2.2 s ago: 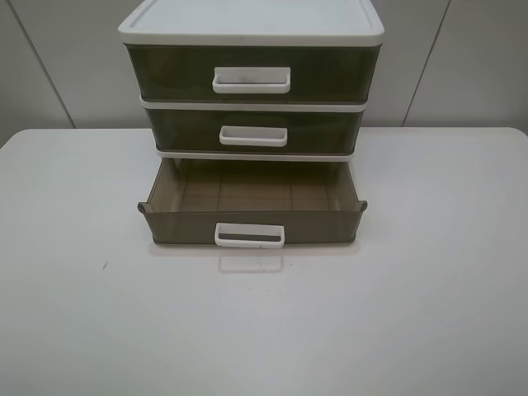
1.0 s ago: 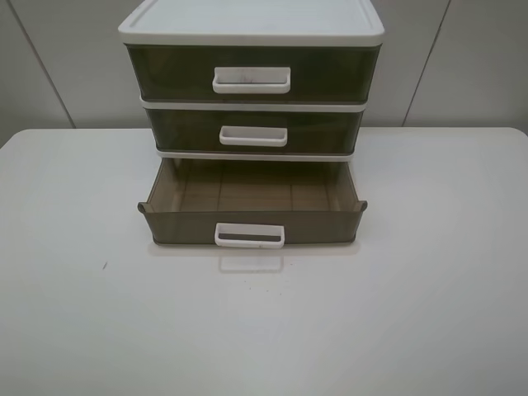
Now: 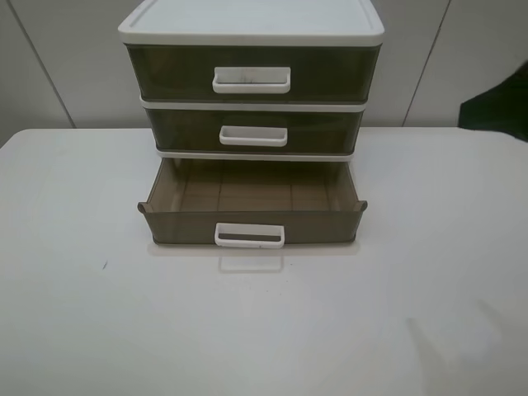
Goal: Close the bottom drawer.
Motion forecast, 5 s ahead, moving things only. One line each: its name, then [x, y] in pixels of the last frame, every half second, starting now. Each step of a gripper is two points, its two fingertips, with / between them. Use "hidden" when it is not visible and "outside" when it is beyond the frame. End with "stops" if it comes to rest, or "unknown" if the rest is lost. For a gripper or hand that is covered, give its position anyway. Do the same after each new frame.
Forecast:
translucent olive drawer with white handle: [252, 200] [252, 200] [252, 200] [252, 200] [252, 200] [252, 200] [252, 200] [252, 200] [253, 196] [254, 191] [254, 185]
black robot gripper: [461, 105]/[459, 126] [394, 144]/[399, 172] [327, 183]/[338, 217] [270, 218]/[287, 258] [258, 236]/[271, 284] [254, 244]/[258, 306] [240, 236]/[234, 292] [251, 227]/[236, 273] [254, 216]/[232, 255] [252, 204]/[224, 237] [252, 194]/[220, 221]

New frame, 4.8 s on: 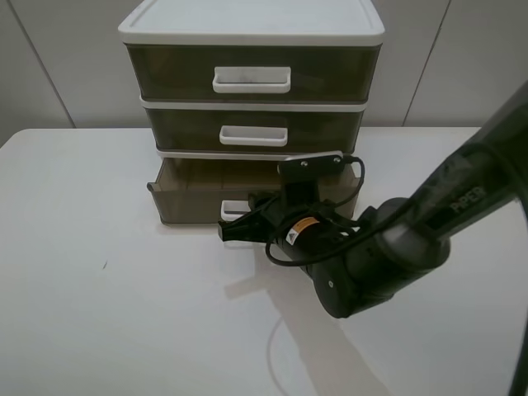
translucent olive drawer with white handle: [254, 187] [255, 182] [255, 177] [255, 169] stops
black robot gripper: [251, 196]/[219, 224] [254, 189]/[220, 212] [256, 181]/[219, 200] [248, 173]/[210, 191] [250, 180]/[214, 201] [261, 194]/[253, 214] outside outside outside outside outside

